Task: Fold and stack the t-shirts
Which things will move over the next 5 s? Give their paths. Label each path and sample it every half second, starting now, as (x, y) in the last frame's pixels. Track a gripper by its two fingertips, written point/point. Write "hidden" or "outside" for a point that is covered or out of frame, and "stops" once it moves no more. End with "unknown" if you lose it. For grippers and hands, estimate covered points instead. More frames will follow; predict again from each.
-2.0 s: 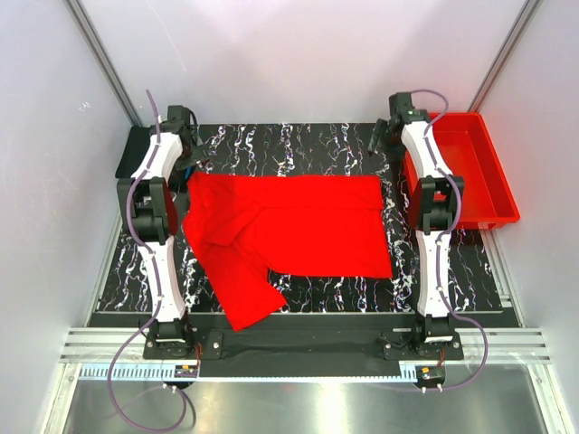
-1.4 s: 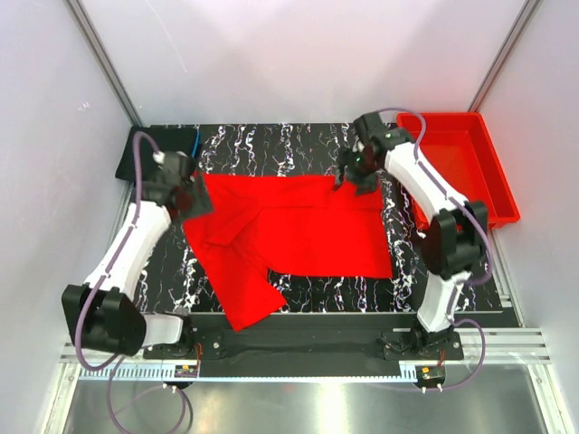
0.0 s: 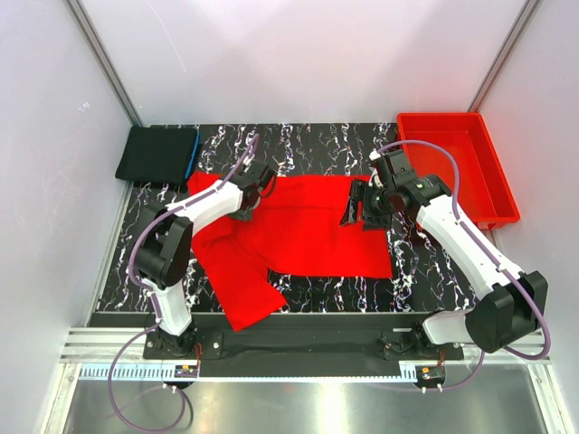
robot's left gripper: (230, 216)/(233, 217) (203, 193)/(209, 194) (212, 221)/(237, 226) (218, 226)/(242, 231) (220, 226)/(245, 231) (220, 224)/(242, 228) (189, 201)/(212, 202) (202, 212)/(219, 213) (202, 203)/(215, 201) (203, 200)/(213, 197) (209, 204)/(215, 202)
robot's right gripper: (342, 223)/(362, 227) (344, 235)/(364, 238) (341, 231)/(361, 235) (340, 236)/(359, 241) (339, 235)/(358, 241) (339, 235)/(358, 241) (339, 236)/(358, 242) (339, 240)/(358, 246) stops

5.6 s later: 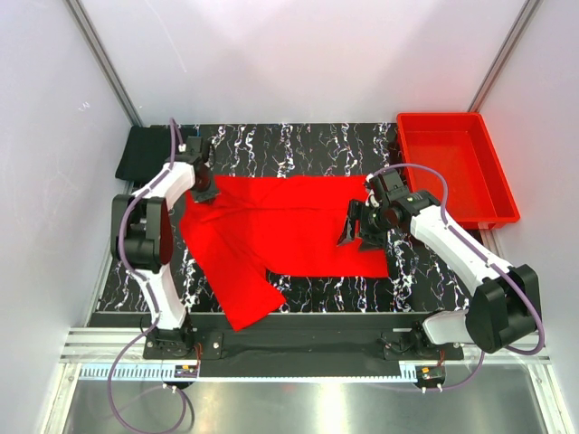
robot's left gripper: (210, 202)/(210, 202) (225, 224)/(225, 224) (207, 237)/(226, 228) (196, 262)/(210, 253) (225, 313)/(239, 312) (227, 325)/(242, 323) (238, 325)/(240, 325) (239, 304)/(239, 304) (230, 303)/(230, 303) (225, 302)/(225, 302) (231, 251)/(231, 251)
robot's right gripper: (339, 243)/(358, 249) (339, 243)/(358, 248) (334, 245)/(352, 250) (323, 232)/(339, 236) (342, 256)/(360, 259) (343, 252)/(361, 255) (347, 255)/(365, 258) (379, 254)/(391, 259) (384, 272)/(392, 280) (386, 273)/(386, 273) (388, 263)/(388, 263)

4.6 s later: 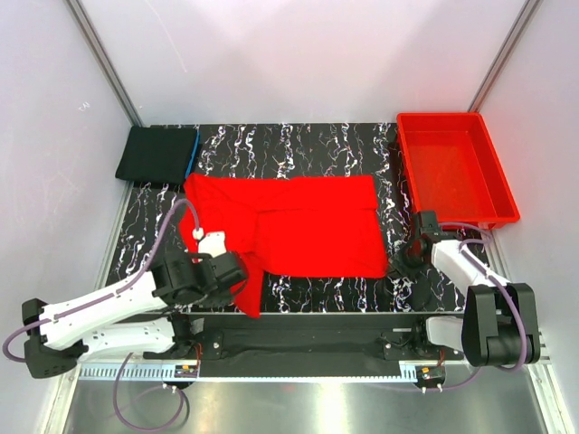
red t-shirt: (275, 231) (280, 225) (282, 218) (281, 213) stops
robot's left gripper: (225, 297)/(225, 297) (225, 240)/(225, 240) (223, 197)/(223, 197) (220, 171)/(220, 171) (214, 169)/(214, 169) (207, 168)/(207, 168) (202, 169)/(202, 169) (205, 170)/(205, 170) (197, 157)/(226, 154) (149, 239)/(173, 224) (179, 241)/(191, 227)
robot's right gripper: (387, 273)/(387, 273) (389, 261)/(389, 261) (388, 237)/(388, 237) (382, 218)/(382, 218) (378, 211)/(378, 211) (378, 211)/(378, 211) (378, 210)/(378, 210) (375, 202)/(375, 202) (369, 197)/(384, 206) (363, 216)/(382, 227) (360, 221)/(378, 231)

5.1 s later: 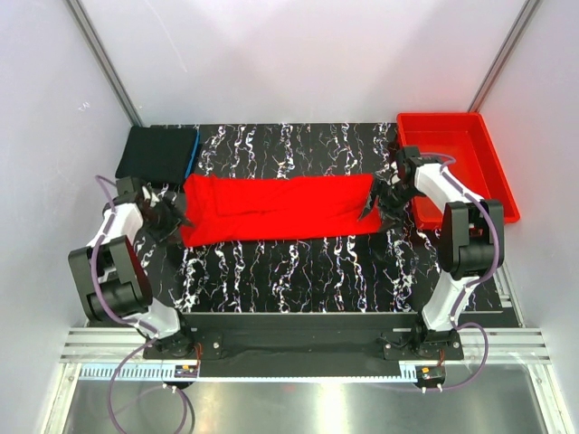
robot's left gripper: (181, 239)/(194, 226) (193, 233)/(200, 229) (184, 225)/(200, 217) (194, 229)/(202, 225) (197, 229)/(205, 225) (197, 217)/(197, 217) (175, 221)/(200, 213) (167, 253)/(182, 240) (181, 251)/(193, 237) (186, 244)/(187, 243) (178, 251)/(178, 251)
robot's right gripper: (360, 220)/(378, 230) (359, 218)/(377, 228) (359, 216)/(377, 226) (359, 215)/(377, 225) (359, 215)/(376, 225) (359, 216)/(376, 225) (363, 217)/(379, 226) (369, 230)/(385, 239) (370, 229)/(386, 238) (373, 231)/(378, 234) (381, 251)/(381, 251)

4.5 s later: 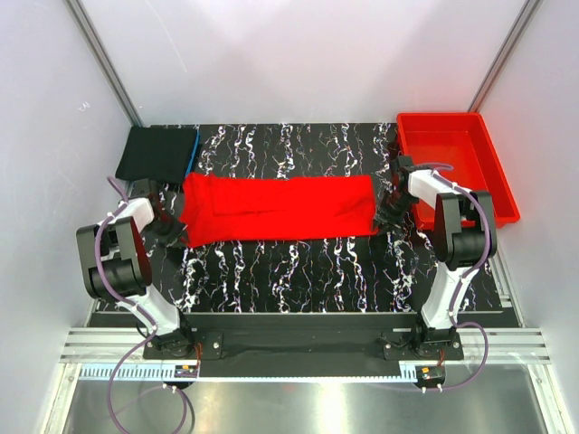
red t-shirt: (279, 209) (277, 220) stops
robot's left gripper: (186, 244)/(187, 243) (178, 251)/(178, 251) (157, 255)/(174, 240) (201, 219)/(216, 208) (209, 219)/(222, 209) (226, 213)/(235, 205) (240, 181)/(256, 171) (209, 226)/(221, 220) (211, 230)/(219, 226) (211, 226)/(219, 222) (212, 220)/(218, 217)
robot's right gripper: (373, 231)/(377, 234) (381, 251)/(381, 251) (376, 247)/(393, 254) (376, 234)/(394, 240) (375, 235)/(393, 242) stops

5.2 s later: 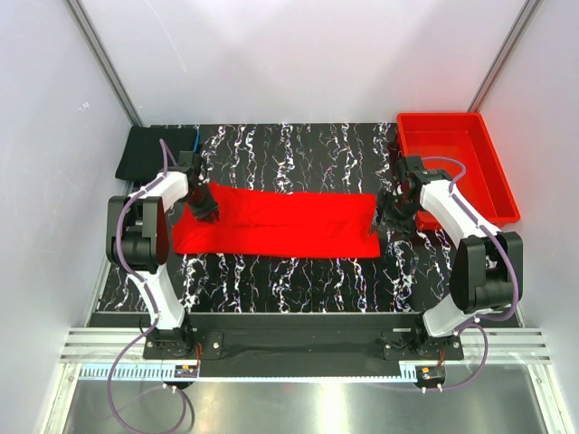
red t-shirt: (276, 222) (276, 222) (276, 222) (276, 222) (276, 223) (276, 233) (276, 236) (276, 236) (276, 236) (279, 234) (283, 232)
robot's left gripper: (213, 221)/(217, 218) (232, 196)/(232, 196) (222, 198)/(241, 189) (178, 240)/(190, 232) (184, 251)/(189, 245) (178, 245)/(189, 237) (211, 241)/(222, 235) (201, 233)/(220, 216) (207, 242)/(221, 223) (210, 241)/(225, 226) (224, 207)/(244, 198)
robot's right gripper: (370, 234)/(389, 241) (370, 233)/(389, 241) (367, 229)/(386, 236) (358, 233)/(368, 237) (364, 253)/(371, 255) (369, 256)/(376, 259) (370, 267)/(378, 271) (346, 214)/(369, 218) (317, 247)/(339, 236) (319, 249)/(340, 234) (311, 255)/(336, 248)

